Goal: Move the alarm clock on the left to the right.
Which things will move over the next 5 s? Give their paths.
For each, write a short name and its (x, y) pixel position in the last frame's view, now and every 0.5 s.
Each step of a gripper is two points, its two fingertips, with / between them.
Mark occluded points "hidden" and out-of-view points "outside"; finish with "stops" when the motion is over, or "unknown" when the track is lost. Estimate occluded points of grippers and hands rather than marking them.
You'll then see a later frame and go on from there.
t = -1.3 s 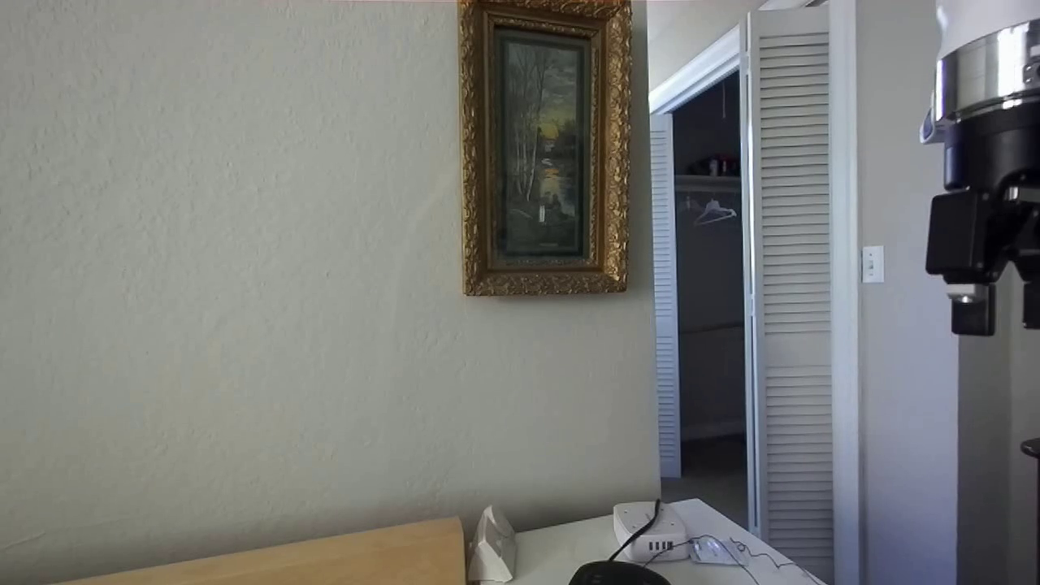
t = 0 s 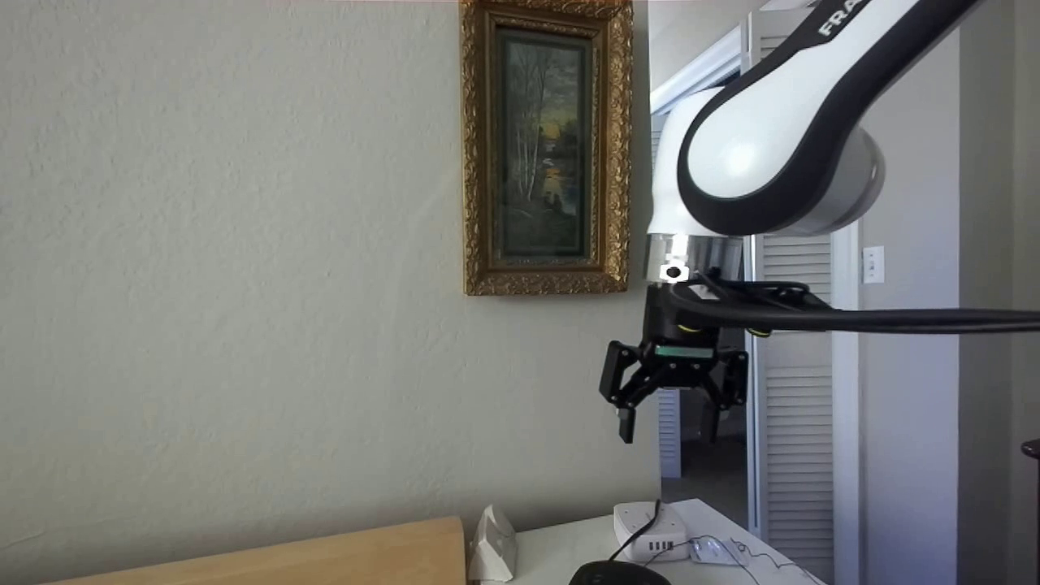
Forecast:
gripper: (705, 439)/(630, 439) (643, 435)/(574, 431) (626, 452)/(558, 448) (622, 452)/(556, 447) (588, 480)/(525, 473) (560, 482)/(502, 475) (562, 487)/(507, 482) (556, 505)/(500, 501) (554, 506)/(498, 502) (551, 515)/(494, 512) (549, 521)/(492, 517)

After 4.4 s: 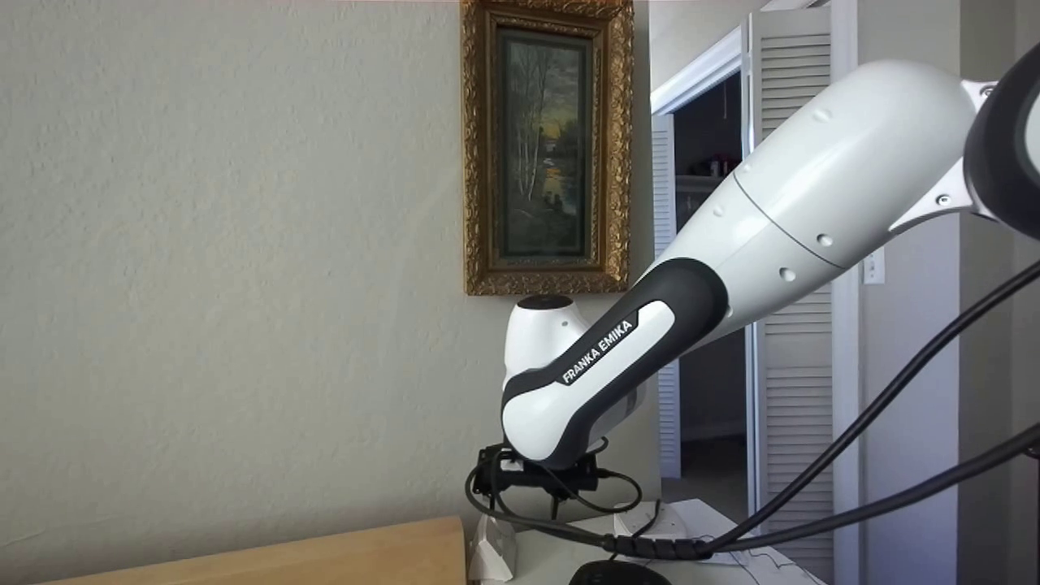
white wedge-shaped alarm clock: (494, 546) (494, 546) (494, 545) (494, 545) (497, 540) (506, 532) (516, 530) (518, 533) (518, 538) (524, 543) (523, 548)
gripper: (552, 514)/(496, 510) (549, 518)/(493, 515) (543, 527)/(487, 523) (543, 523)/(488, 519) (546, 517)/(493, 514) (559, 513)/(507, 510) (581, 511)/(529, 507) (581, 514)/(529, 510) (580, 519)/(526, 517) (596, 519)/(542, 521) (602, 520)/(548, 524)

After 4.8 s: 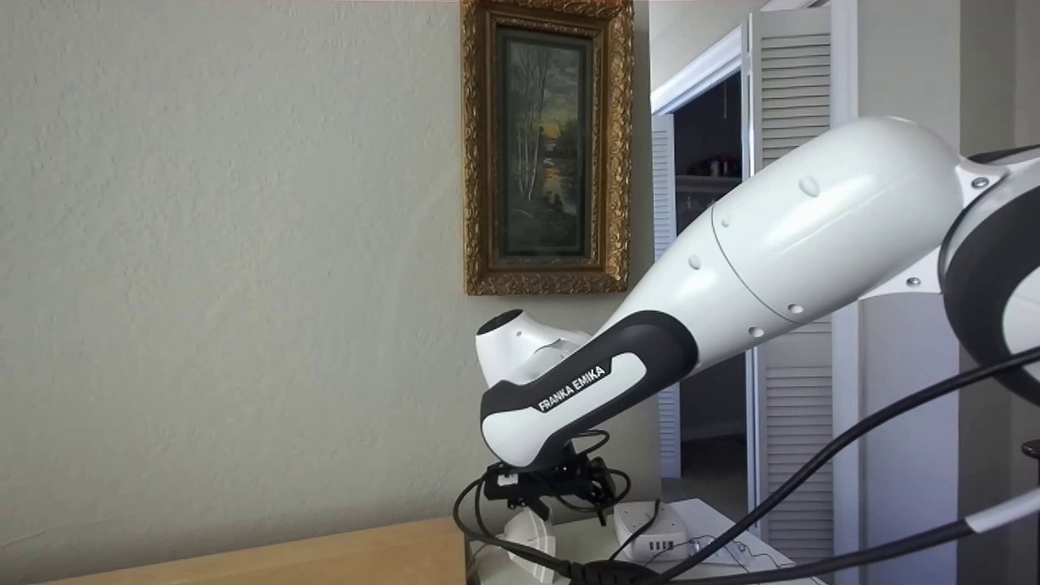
white wedge-shaped alarm clock: (526, 546) (518, 552) (509, 554) (506, 554) (504, 554) (502, 554) (503, 553) (506, 550) (512, 544) (533, 535) (574, 529)
gripper: (603, 519)/(549, 523) (587, 530)/(532, 531) (563, 545)/(506, 541) (553, 552)/(496, 546) (543, 554)/(485, 548) (537, 537)/(479, 536) (536, 541)/(483, 547) (518, 539)/(490, 542) (522, 532)/(497, 535) (542, 520)/(520, 521) (595, 510)/(574, 511)

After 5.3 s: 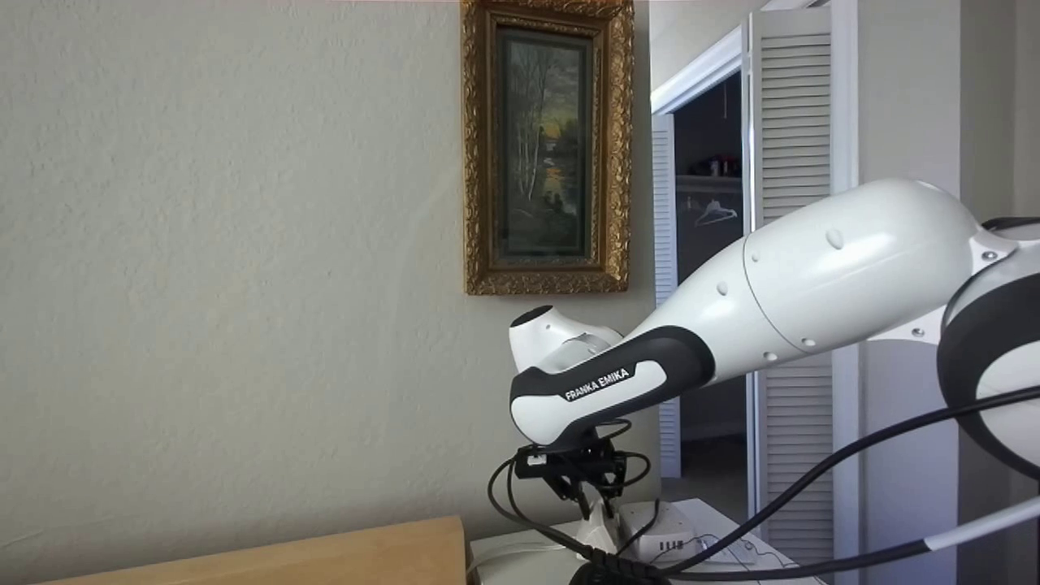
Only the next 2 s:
gripper: (611, 513)/(590, 514) (617, 517)/(594, 518) (618, 520)/(570, 520) (611, 509)/(559, 509) (613, 465)/(562, 467)

